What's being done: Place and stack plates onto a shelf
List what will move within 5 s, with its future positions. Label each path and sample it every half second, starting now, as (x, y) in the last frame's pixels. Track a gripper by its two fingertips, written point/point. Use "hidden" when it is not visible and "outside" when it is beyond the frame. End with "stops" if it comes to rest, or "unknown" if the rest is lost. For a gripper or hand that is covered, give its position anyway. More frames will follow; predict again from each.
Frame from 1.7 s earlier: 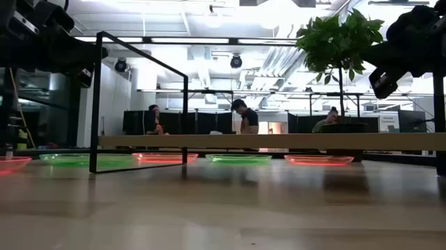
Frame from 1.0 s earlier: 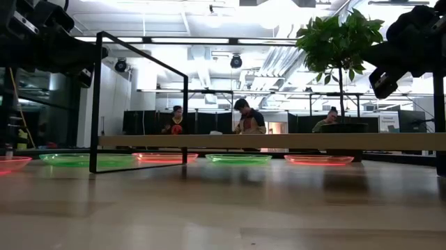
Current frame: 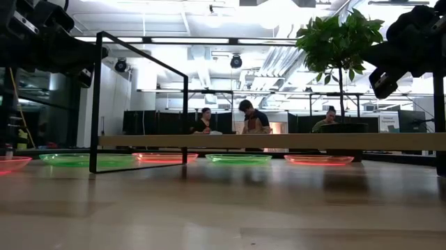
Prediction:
red translucent plate: (318, 160) (318, 160) (318, 160) (318, 160) (318, 160) (318, 160) (318, 160) (321, 160) (325, 160) stops
robot's right gripper: (361, 55)/(360, 55) (361, 55)/(360, 55) (361, 55)/(361, 55) (360, 55)/(360, 55) (351, 23)/(351, 23) (318, 44)/(318, 44) (341, 121)/(353, 126) (331, 149)/(349, 153) (336, 150)/(353, 153) (348, 156)/(366, 159) (350, 161)/(359, 163)

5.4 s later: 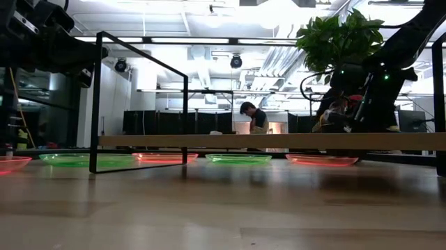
red translucent plate: (322, 160) (314, 131) (314, 87) (352, 83) (387, 121) (387, 125) stops
robot's right gripper: (348, 160)/(349, 160) (332, 126)/(332, 126) (325, 79)/(325, 79) (351, 87)/(351, 87) (372, 115)/(372, 115) (377, 117)/(377, 118) (357, 90)/(356, 105) (334, 101)/(338, 109) (291, 121)/(302, 129) (265, 147)/(278, 155) (260, 158)/(269, 163)

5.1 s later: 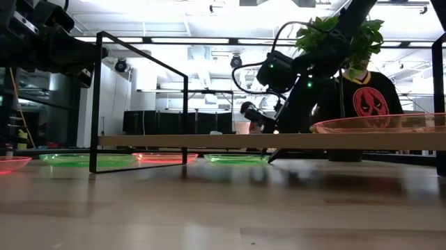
green translucent plate: (236, 158) (243, 141) (250, 107) (229, 101) (210, 119) (208, 127) stops
robot's left gripper: (108, 54)/(108, 54) (108, 54)/(108, 54) (108, 54)/(108, 54) (108, 54)/(108, 54) (108, 54)/(108, 54) (108, 54)/(108, 54) (108, 55)/(108, 55) (108, 52)/(108, 52) (105, 5)/(105, 5) (132, 13)/(132, 12) (144, 96)/(150, 91)
robot's right gripper: (263, 159)/(268, 162) (266, 134)/(266, 134) (280, 94)/(280, 94) (253, 102)/(253, 102) (232, 116)/(232, 116) (238, 124)/(238, 124) (256, 104)/(264, 115) (276, 58)/(281, 70) (309, 43)/(312, 58) (306, 17)/(307, 31) (306, 17)/(307, 31)

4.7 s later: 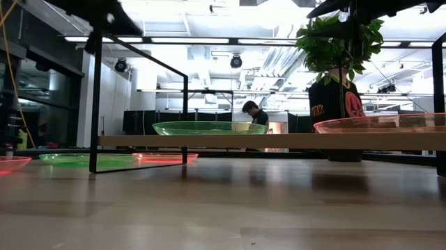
red translucent plate: (165, 158) (165, 158) (165, 158) (165, 158) (171, 153) (193, 102) (232, 33) (284, 21) (345, 51) (377, 72) (391, 85)
robot's left gripper: (144, 41)/(145, 39) (133, 123)/(143, 118) (131, 153)/(144, 149) (135, 159)/(147, 156) (145, 154)/(146, 154) (156, 92)/(156, 92) (199, 36)/(199, 36) (252, 25)/(252, 25) (296, 67)/(297, 67) (319, 87)/(319, 87) (327, 91)/(327, 91)
robot's right gripper: (306, 17)/(307, 31) (306, 17)/(307, 31) (306, 17)/(307, 31) (306, 18)/(308, 32) (306, 19)/(308, 33) (306, 19)/(308, 33) outside/(303, 10) outside outside outside outside

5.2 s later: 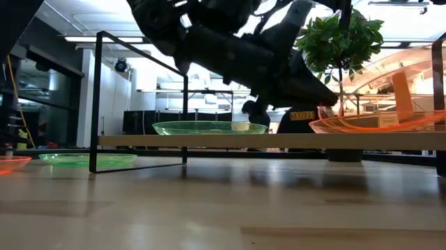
red translucent plate: (396, 90) (398, 104) (395, 119) (395, 119) (395, 119) (395, 119) (395, 119) (395, 119) (395, 119) (388, 120) (379, 121)
robot's left gripper: (336, 102)/(336, 102) (328, 106)/(329, 105) (317, 99)/(325, 85) (271, 1)/outside outside outside outside outside stops

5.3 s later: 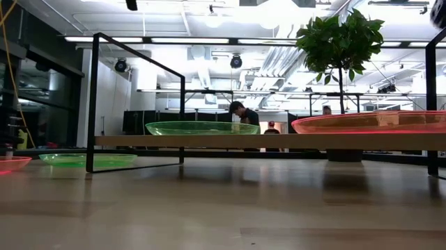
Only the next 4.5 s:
robot's left gripper: outside outside outside outside outside outside (136, 85)/(144, 78) (99, 134)/(111, 130) (85, 155)/(98, 154) (89, 154)/(97, 153)

